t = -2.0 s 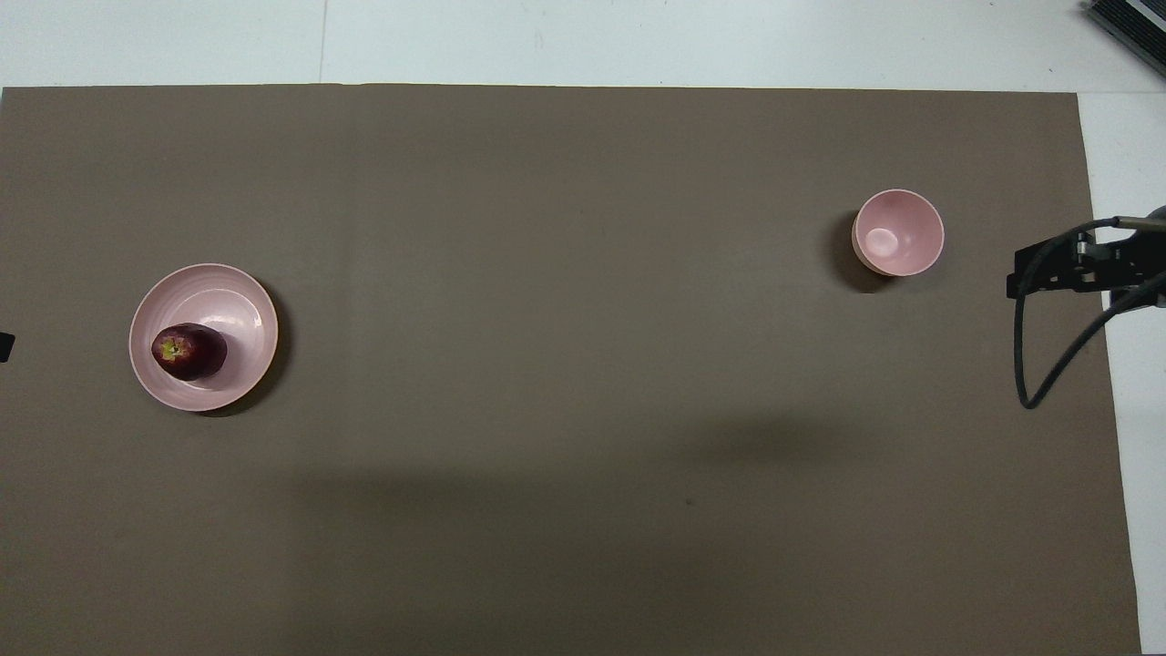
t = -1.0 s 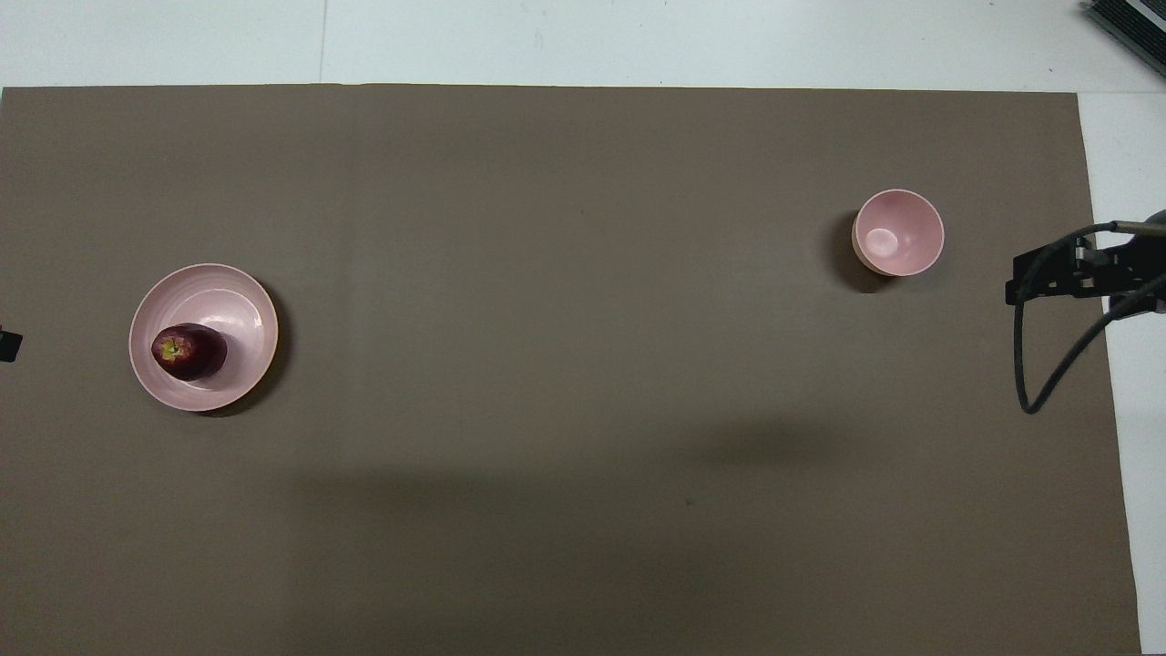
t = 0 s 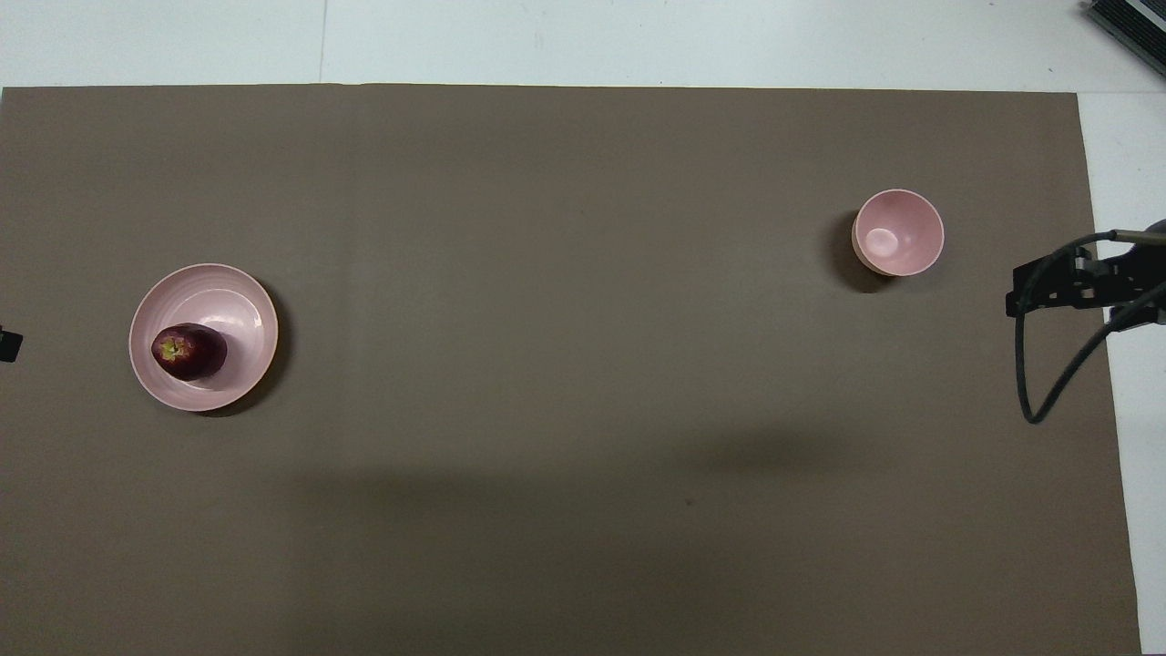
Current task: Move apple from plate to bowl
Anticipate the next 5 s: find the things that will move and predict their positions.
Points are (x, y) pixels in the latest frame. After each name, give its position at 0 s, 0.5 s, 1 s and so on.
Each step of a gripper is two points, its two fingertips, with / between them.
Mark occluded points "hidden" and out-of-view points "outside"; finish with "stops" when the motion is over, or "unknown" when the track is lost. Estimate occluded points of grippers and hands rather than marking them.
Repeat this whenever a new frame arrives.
robot's left gripper: (3, 347)/outside outside outside outside outside (27, 343)/outside (122, 321)/(33, 306) (179, 354)/(104, 343) (214, 351)/(146, 341) (208, 349)/(152, 342) (202, 323)/(145, 314)
robot's right gripper: (1111, 319)/(1013, 306) (1111, 319)/(1013, 306) (1110, 319)/(1012, 306) (1102, 326)/(1005, 311) (1079, 335)/(986, 311) (1053, 348)/(966, 315) (981, 365)/(907, 312) (850, 361)/(797, 292) (745, 328)/(717, 250) (647, 330)/(629, 250) (634, 318)/(621, 235)

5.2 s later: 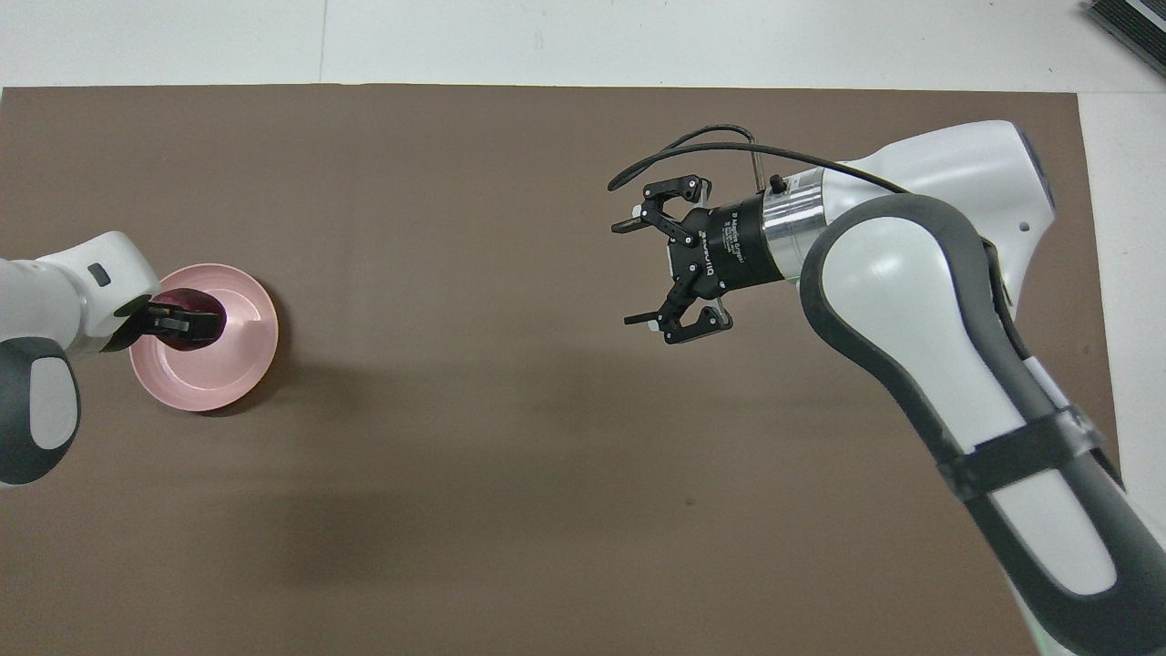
dark red apple: (188, 319) (308, 315) (425, 293) (518, 293) (536, 290) (552, 287) (556, 290) (556, 290) (570, 291) (603, 288) (692, 263)
robot's left gripper: (206, 320)/(147, 310) (324, 307)/(273, 311) (438, 279)/(393, 296) (527, 280)/(482, 299) (540, 265)/(496, 285) (560, 271)/(516, 290) (567, 274)/(523, 294) (568, 274)/(522, 295) (566, 281)/(511, 305) (457, 314)/(395, 330) (303, 307)/(226, 307)
robot's right gripper: (628, 317)/(616, 234) (613, 315)/(603, 229) (615, 306)/(608, 221) (584, 301)/(586, 219) (587, 306)/(584, 227) (567, 323)/(557, 244) (547, 323)/(537, 259) (546, 323)/(536, 260) (548, 322)/(538, 258) (605, 317)/(588, 260) (720, 280)/(686, 236)

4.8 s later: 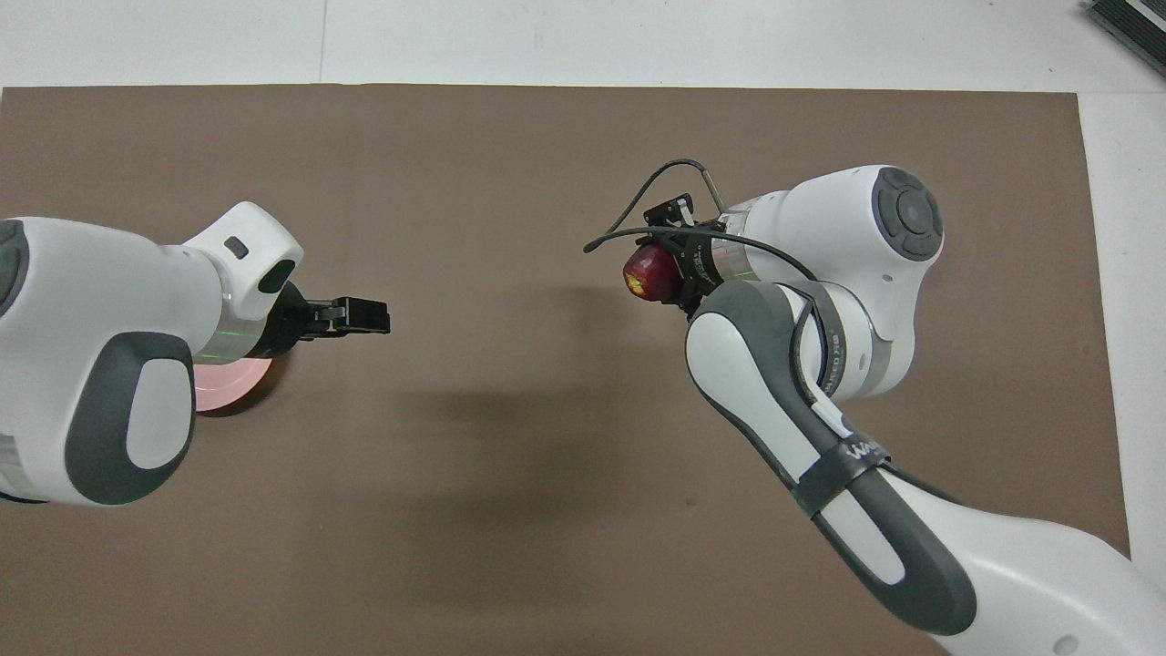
dark red apple: (656, 272) (734, 253) (815, 218) (886, 198) (887, 220) (887, 230) stops
robot's left gripper: (384, 322)/(314, 329) (224, 280)/(139, 275) (62, 289)/outside (51, 300)/outside stops
robot's right gripper: (662, 295)/(640, 243) (755, 265)/(713, 229) (834, 223)/(784, 198) (913, 201)/(861, 184) (913, 231)/(863, 214) (914, 244)/(865, 226) (934, 237)/(871, 214) (954, 245)/(884, 224) (1010, 266)/(927, 257) (1066, 318)/(971, 305) (1106, 332)/(1005, 319)

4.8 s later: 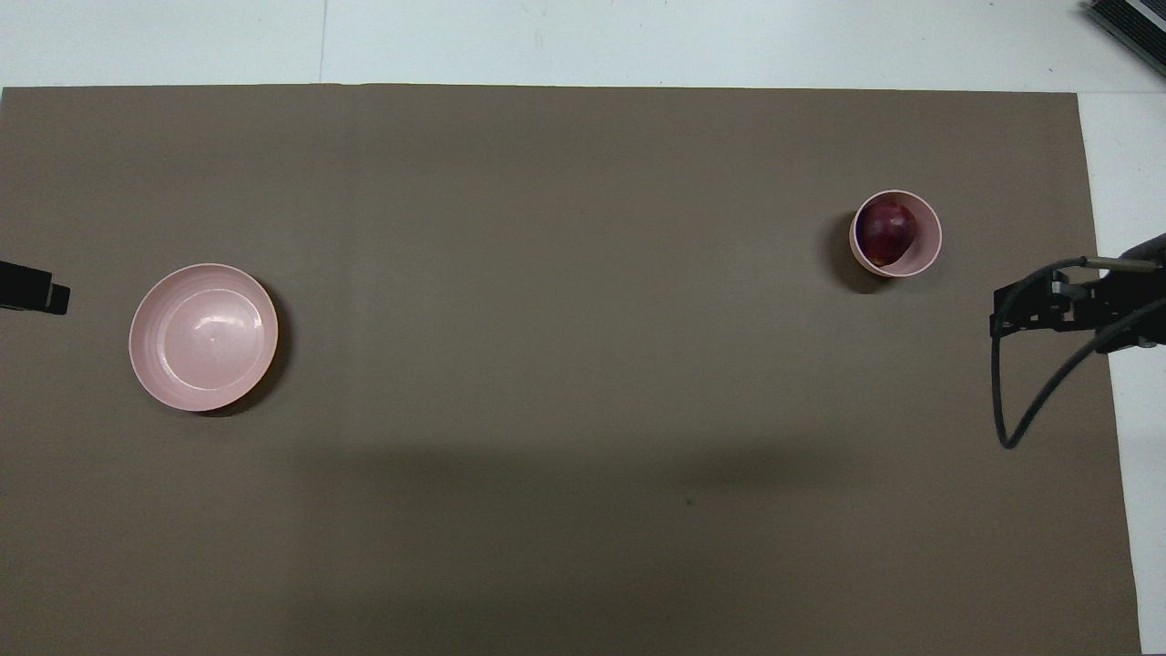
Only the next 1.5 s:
robot's right gripper: (1094, 341)/(995, 327) (1072, 316)/(972, 310) (1083, 308)/(983, 307) (1085, 322)/(985, 320)

